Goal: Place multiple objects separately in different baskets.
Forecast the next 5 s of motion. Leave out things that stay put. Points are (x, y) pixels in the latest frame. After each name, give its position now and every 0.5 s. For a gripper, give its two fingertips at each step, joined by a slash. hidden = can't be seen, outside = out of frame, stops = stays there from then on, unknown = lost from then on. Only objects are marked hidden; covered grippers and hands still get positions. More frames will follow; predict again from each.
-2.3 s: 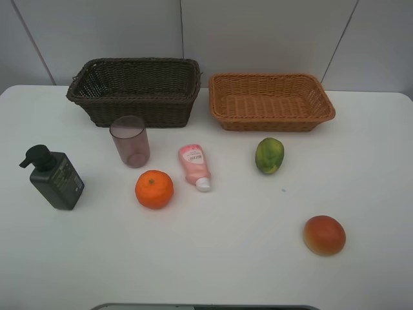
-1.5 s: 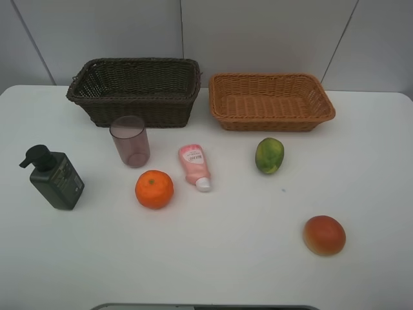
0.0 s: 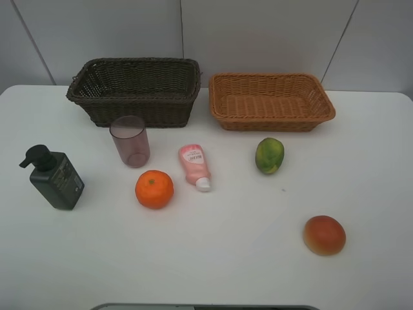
green mango: (269, 156) (269, 156) (269, 156) (269, 156) (269, 156) (269, 156) (269, 156) (269, 156) (268, 156) (270, 155) (274, 149)
gripper: outside outside (254, 146)/(300, 142) (254, 145)/(302, 140) (254, 146)/(302, 141) (249, 148)/(296, 146) (245, 153)/(290, 152) (246, 160)/(287, 160) (250, 164)/(284, 164) (253, 164)/(283, 163) (256, 158)/(288, 155)

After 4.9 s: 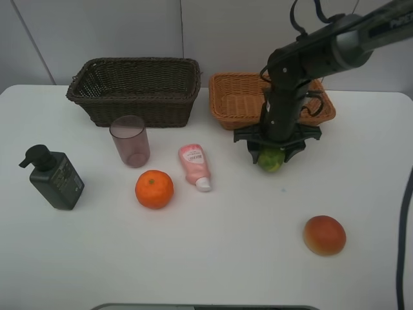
green mango: (272, 154) (282, 130) (272, 104) (260, 82) (255, 92) (270, 93) (277, 92) stops
gripper: (254, 163)/(285, 161) (261, 142)/(298, 135) (252, 115)/(286, 109) (243, 91)/(273, 88) (240, 98)/(267, 95) (238, 104)/(271, 100) (240, 99)/(279, 93) (270, 127)/(315, 116) (298, 167)/(347, 153) (308, 195)/(359, 184) (307, 208)/(362, 204)

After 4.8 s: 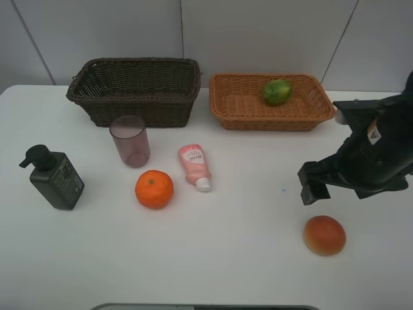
red-orange peach: (325, 235) (325, 235) (325, 235) (325, 235) (323, 236) (322, 236) (317, 214) (304, 161) (290, 122) (271, 86) (251, 90)
gripper: (307, 204)/(361, 198) (309, 217)/(364, 219) (301, 229)/(353, 230) (300, 233)/(349, 233) (302, 234)/(345, 234) (302, 234)/(343, 233) (296, 213)/(337, 211) (284, 161)/(324, 156) (272, 124)/(309, 114) (255, 86)/(286, 80) (237, 88)/(266, 85)

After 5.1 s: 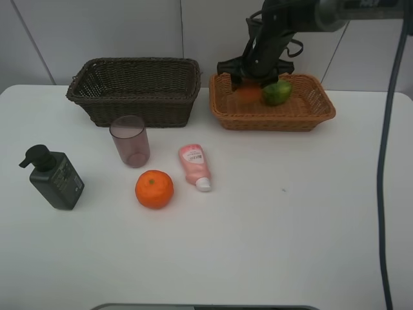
red-orange peach: (248, 92) (245, 97) (241, 101) (238, 105) stops
gripper: (234, 90)/(263, 88) (233, 89)/(266, 86) (231, 88)/(270, 85) (228, 91)/(270, 86) (226, 112)/(269, 101) (233, 139)/(277, 123) (218, 171)/(255, 153) (175, 194)/(194, 182) (164, 196)/(179, 182) (158, 201)/(170, 186) (151, 206)/(162, 190)

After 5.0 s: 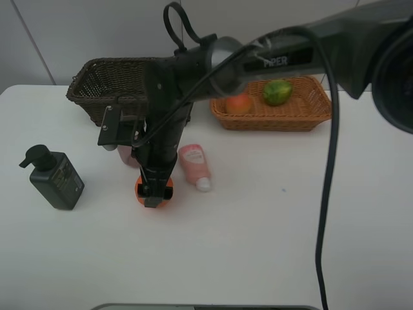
orange: (154, 189) (155, 185) (155, 182) (155, 181) (188, 143) (245, 102) (282, 84) (285, 88) (281, 96) (273, 107) (273, 107)
gripper: (151, 206)/(161, 191) (151, 204)/(160, 186) (151, 202)/(159, 184) (150, 201)/(159, 183) (177, 158)/(198, 145) (227, 108)/(262, 98) (263, 86)/(299, 81) (267, 89)/(302, 87) (265, 95)/(299, 93) (261, 80)/(303, 79) (252, 71)/(299, 68)

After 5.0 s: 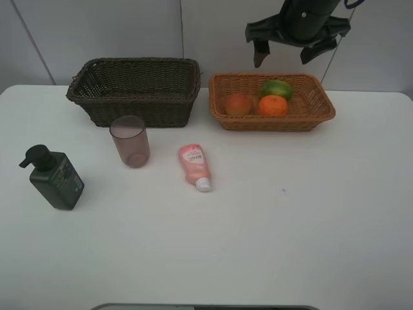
pink bottle with white cap: (195, 167) (195, 167) (195, 167) (195, 167) (195, 167) (196, 167) (198, 162) (198, 150) (179, 98) (155, 50) (147, 60)
gripper: (257, 67)/(304, 64) (199, 119)/(246, 113) (180, 138)/(224, 130) (175, 158)/(216, 150) (175, 168)/(214, 159) (179, 169)/(212, 161) (182, 164)/(209, 157) (181, 153)/(209, 145) (161, 97)/(191, 90) (139, 39)/(169, 35) (134, 51)/(161, 50)

